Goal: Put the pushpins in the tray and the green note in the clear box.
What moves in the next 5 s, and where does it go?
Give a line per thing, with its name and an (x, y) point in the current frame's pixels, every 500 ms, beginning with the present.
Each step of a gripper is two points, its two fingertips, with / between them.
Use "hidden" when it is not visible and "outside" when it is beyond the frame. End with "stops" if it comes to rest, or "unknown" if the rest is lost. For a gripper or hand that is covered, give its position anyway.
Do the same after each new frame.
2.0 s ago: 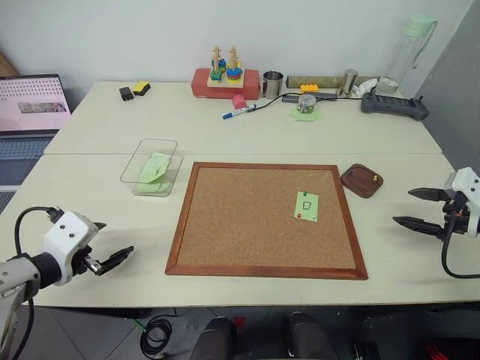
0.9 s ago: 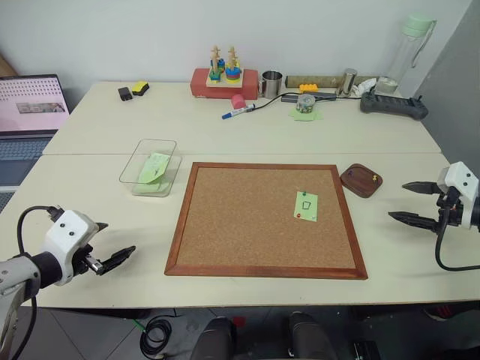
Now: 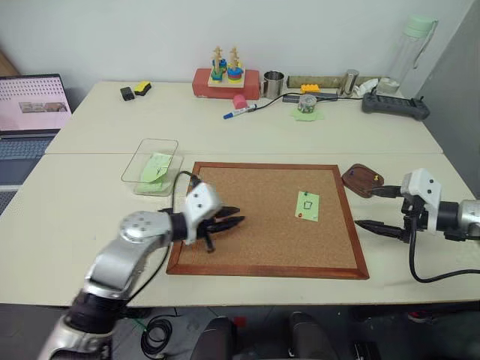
green pushpin: (306, 193) (307, 193) (307, 193) (306, 193) (305, 186) (343, 171) (355, 175) (366, 179) (375, 182) stops
left gripper: (240, 209)/(245, 218) (264, 223)/(266, 227) stops
right gripper: (366, 191)/(354, 221) (327, 181)/(315, 207) (314, 180)/(305, 196) (305, 191)/(303, 194) (305, 184)/(303, 187) (342, 169)/(341, 172) (333, 178)/(330, 188) (325, 188)/(319, 203) (316, 200)/(308, 220) (316, 208)/(312, 219) (317, 214)/(314, 218)

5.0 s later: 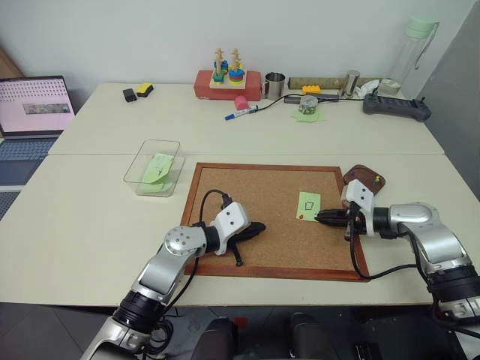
white pushpin: (316, 218) (319, 205) (365, 183) (359, 179) hidden (359, 180) (359, 180) hidden hidden (361, 180) (361, 180)
red pushpin: (301, 217) (300, 217) (300, 217) (300, 217) (300, 217) (300, 217) (299, 216) (300, 201) (294, 209) (289, 218) (285, 219)
green note with drawn square: (308, 206) (310, 209) (310, 209) (310, 209) (310, 209) (310, 209) (309, 209) (310, 190) (301, 193) (293, 196) (290, 198)
left gripper: (264, 224)/(266, 227) (263, 224)/(265, 227) (263, 224)/(265, 227) (263, 224)/(265, 227) (263, 224)/(265, 227) (263, 224)/(265, 227) (263, 224)/(265, 227) (248, 214)/(253, 219) (264, 205)/(273, 211) (279, 195)/(294, 203) (286, 196)/(293, 201)
right gripper: (317, 214)/(314, 218) (319, 202)/(317, 206) (365, 182)/(365, 184) (357, 178)/(347, 188) (312, 201)/(308, 218) (299, 209)/(295, 221) (297, 214)/(295, 217) (298, 199)/(297, 202) (292, 207)/(292, 211) (287, 216)/(287, 220) (283, 217)/(283, 221)

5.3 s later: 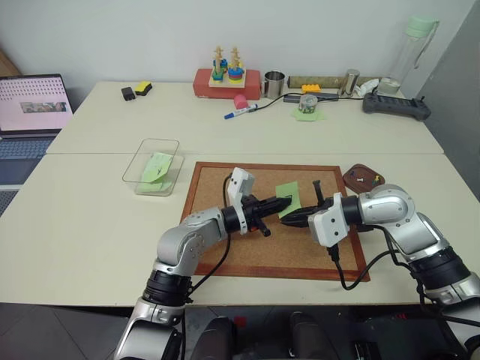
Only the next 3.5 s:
red pushpin: (283, 220) (315, 196) (367, 175) (369, 182) (372, 184) (374, 185) hidden hidden
green note with drawn square: (289, 200) (278, 193) (270, 183) (271, 183) (189, 159) (138, 149) (148, 164) (157, 173)
left gripper: (289, 197)/(292, 200) (279, 191)/(282, 193) (271, 179)/(274, 182) (274, 179)/(276, 182) (190, 156)/(193, 158) (138, 146)/(142, 148) (134, 145)/(149, 149) (127, 141)/(155, 147)
right gripper: (281, 218)/(281, 222) (313, 194)/(314, 198) (366, 173)/(367, 177) (373, 171)/(359, 180) (327, 143)/(318, 165) (296, 133)/(291, 164) (294, 139)/(290, 169) (296, 139)/(291, 169)

